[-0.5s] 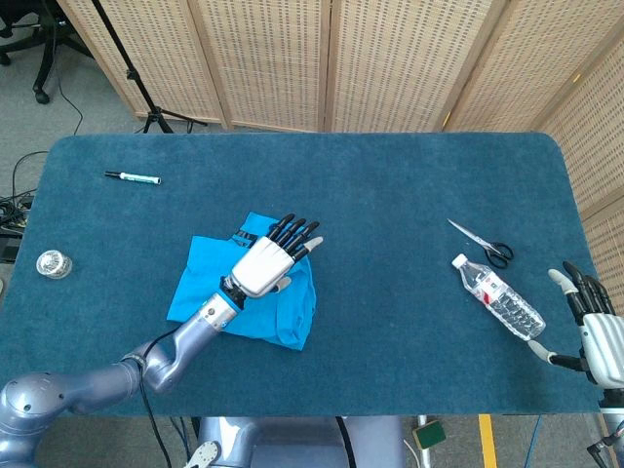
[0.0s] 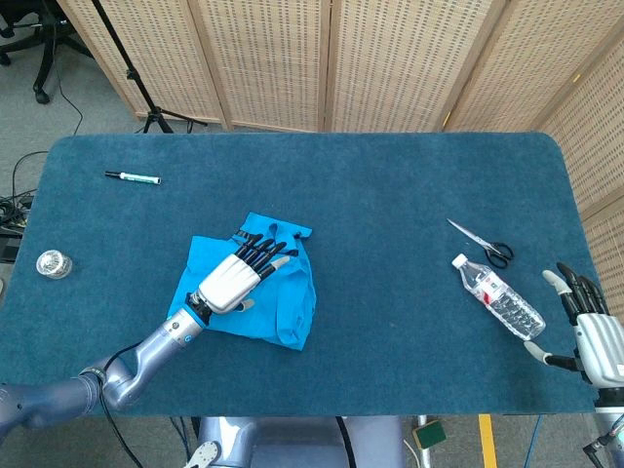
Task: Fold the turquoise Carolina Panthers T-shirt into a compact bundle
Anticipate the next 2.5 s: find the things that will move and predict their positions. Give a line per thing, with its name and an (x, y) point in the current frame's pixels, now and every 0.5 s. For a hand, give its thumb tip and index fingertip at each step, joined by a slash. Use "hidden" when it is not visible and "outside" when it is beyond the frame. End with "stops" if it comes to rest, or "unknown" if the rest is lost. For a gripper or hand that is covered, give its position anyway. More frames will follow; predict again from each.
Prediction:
left robot hand: (253, 302)/(289, 258) (275, 305)/(311, 262) (290, 302)/(328, 261) (310, 305)/(344, 261) (269, 281)/(293, 226) (152, 275)/(150, 212)

